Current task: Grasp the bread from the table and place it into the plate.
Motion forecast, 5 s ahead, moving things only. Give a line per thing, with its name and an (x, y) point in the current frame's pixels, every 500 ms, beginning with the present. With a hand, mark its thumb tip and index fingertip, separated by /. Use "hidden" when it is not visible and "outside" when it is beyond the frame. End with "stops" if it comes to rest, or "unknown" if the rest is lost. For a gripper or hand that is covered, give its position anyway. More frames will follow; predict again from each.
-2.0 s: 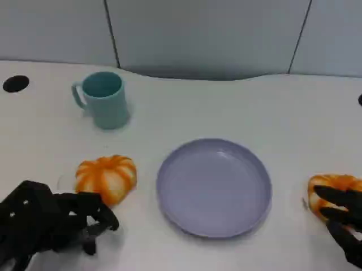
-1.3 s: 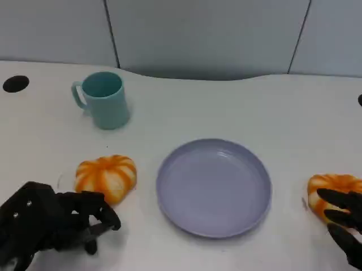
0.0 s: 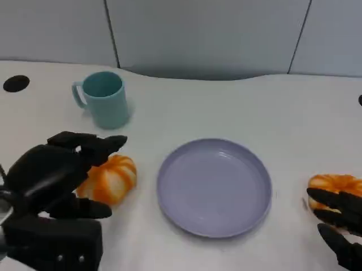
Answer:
orange striped ring-shaped bread: (106, 180) (106, 179) (108, 176) (111, 171) (117, 167) (124, 159) (131, 142) (122, 114) (172, 134) (207, 163) (214, 176)
left robot hand: (111, 212)/(126, 138) (109, 205)/(126, 137) (106, 202)/(118, 149) (108, 196)/(116, 153) (113, 190)/(119, 150) (122, 180)/(123, 144) (132, 164)/(128, 130) (124, 145)/(117, 101) (163, 163)/(172, 118) (191, 189)/(209, 147) (192, 202)/(217, 166)
right robot hand: (318, 225)/(307, 190) (318, 226)/(307, 190) (320, 226)/(310, 189) (322, 226)/(312, 189) (328, 224)/(317, 185) (333, 224)/(323, 183) (333, 225)/(323, 184) (330, 223)/(321, 183) (327, 224)/(317, 185) (323, 226)/(314, 186) (323, 225)/(316, 183)

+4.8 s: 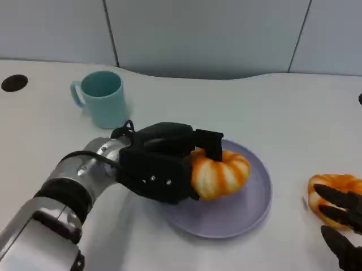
orange striped ring-shaped bread: (217, 173) (211, 181) (225, 165) (218, 152) (208, 147) (206, 153) (204, 164) (201, 167) stops
left robot hand: (198, 198)/(217, 160) (186, 207)/(218, 172) (180, 195)/(230, 161) (167, 180)/(224, 149) (155, 175)/(214, 145) (149, 181)/(212, 148) (150, 183)/(211, 148) (153, 173)/(213, 138) (142, 173)/(178, 144) (120, 178)/(117, 163) (118, 191)/(111, 179)
right robot hand: (322, 227)/(313, 186) (325, 222)/(319, 180) (328, 216)/(328, 173) (330, 214)/(332, 171) (330, 215)/(332, 172) (330, 215)/(332, 172) (329, 215)/(332, 172) (329, 215)/(331, 172) (329, 218)/(331, 175) (330, 222)/(330, 181) (331, 220)/(329, 179)

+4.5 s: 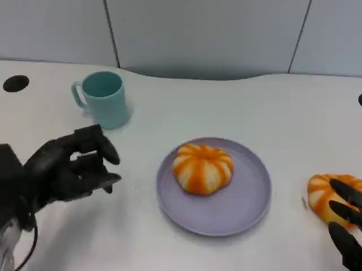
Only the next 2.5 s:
left robot hand: (120, 178)/(117, 163) (118, 191)/(111, 179) (116, 203)/(105, 195) (115, 213)/(100, 208) (116, 213)/(102, 208) (118, 212)/(103, 207)

